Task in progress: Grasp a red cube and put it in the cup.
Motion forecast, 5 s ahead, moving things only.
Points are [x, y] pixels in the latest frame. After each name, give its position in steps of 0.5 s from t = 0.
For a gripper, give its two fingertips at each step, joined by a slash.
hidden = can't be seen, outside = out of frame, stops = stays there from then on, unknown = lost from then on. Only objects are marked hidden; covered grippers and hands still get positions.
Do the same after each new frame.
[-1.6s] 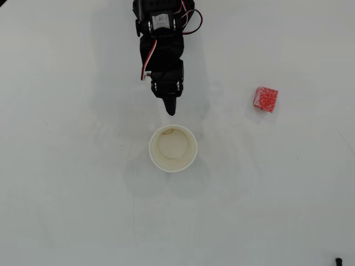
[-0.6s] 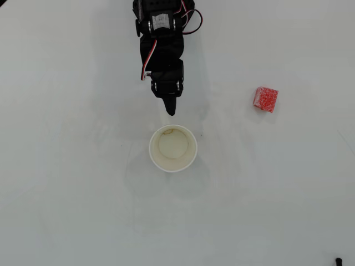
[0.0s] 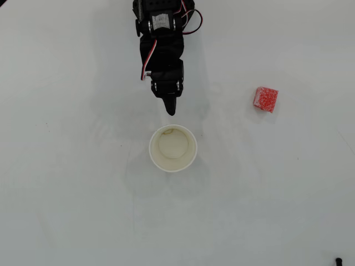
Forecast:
gripper: [173, 112]/[173, 112] [173, 110]/[173, 110] [189, 101]/[189, 101] [208, 94]/[213, 90] [221, 90]/[226, 86] [218, 78]/[222, 74] [225, 83]/[232, 76] [231, 92]/[239, 85] [245, 105]/[262, 92] [243, 113]/[265, 97] [229, 120]/[252, 107]

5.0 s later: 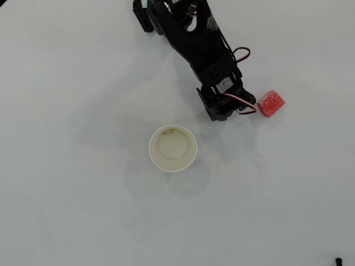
red cube: [271, 104] [271, 104] [271, 104] [270, 106] [268, 110] [264, 114] [251, 112] [243, 104] [243, 107] [249, 118] [255, 132]
gripper: [229, 120]/[252, 107] [246, 109]/[269, 91] [254, 104]/[275, 86] [258, 117]/[280, 100] [259, 120]/[281, 103] [263, 128]/[283, 113] [253, 127]/[265, 119] [240, 112]/[253, 104] [239, 117]/[252, 110] [250, 132]/[264, 125] [254, 147]/[269, 139]

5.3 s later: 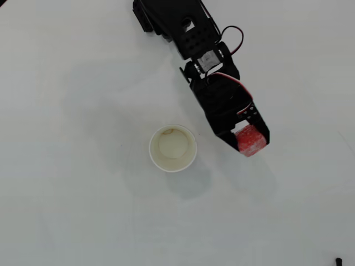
red cube: [250, 141] [235, 148] [220, 156] [205, 163] [192, 164] [180, 161] [176, 158] [178, 156] [172, 150] stops
gripper: [249, 157]/[265, 149] [227, 167]/[243, 162] [204, 170]/[220, 167] [202, 179]/[219, 176] [191, 177]/[207, 176] [174, 175]/[190, 175] [172, 173]/[188, 173] [168, 171]/[190, 172] [167, 168]/[198, 169] [163, 160]/[194, 162] [163, 138]/[193, 140]

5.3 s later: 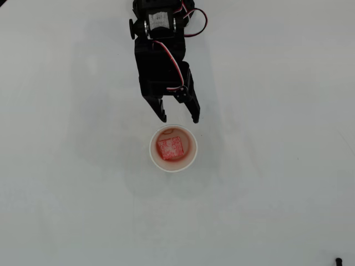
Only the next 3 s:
gripper: [168, 127]/[193, 128] [185, 116]/[186, 116] [185, 109]/[185, 109] [180, 105]/[180, 105] [169, 106]/[169, 106] [167, 109]/[167, 109] [169, 109]/[169, 109]

